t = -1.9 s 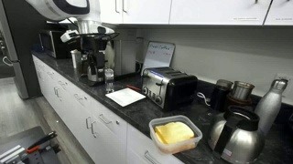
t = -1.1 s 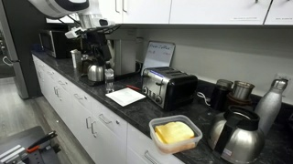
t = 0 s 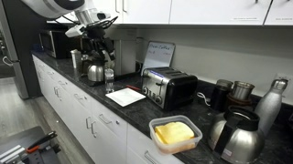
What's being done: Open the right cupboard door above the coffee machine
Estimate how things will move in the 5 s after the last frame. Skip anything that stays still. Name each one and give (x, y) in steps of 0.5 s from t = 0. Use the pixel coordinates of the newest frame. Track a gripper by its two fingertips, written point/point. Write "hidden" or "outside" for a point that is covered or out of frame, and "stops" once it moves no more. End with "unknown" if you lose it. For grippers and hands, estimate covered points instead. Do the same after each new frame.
gripper: (113, 60)/(104, 59) (120, 45)/(111, 46) (122, 38)/(112, 38) (122, 38)/(112, 38) (123, 25)/(113, 26) (127, 11)/(115, 12) (127, 12)/(116, 13) (127, 12)/(115, 13) (126, 5)/(114, 7) (122, 4)/(111, 5) outside/(113, 2)

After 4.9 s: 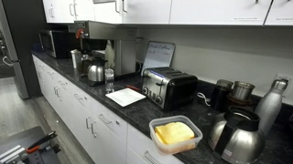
white cupboard door with metal handle: (146, 12) (146, 12) (146, 12) (146, 12) (146, 12) (146, 12) (146, 12) (146, 12) (146, 12) (144, 11) (139, 11)
gripper: outside/(112, 2) outside/(112, 2) outside/(113, 2) (124, 0)/(112, 2) (125, 3)/(114, 4) (125, 4)/(114, 5) (126, 4)/(121, 5) (126, 4)/(125, 4) (125, 4)/(124, 4) (122, 4)/(121, 4) (116, 2)/(114, 2)

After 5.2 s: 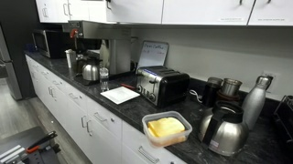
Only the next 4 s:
white cupboard door with metal handle: (135, 11) (130, 11) (127, 11) (125, 10) stops
gripper: (111, 1)/(109, 1) outside outside outside outside outside outside outside outside

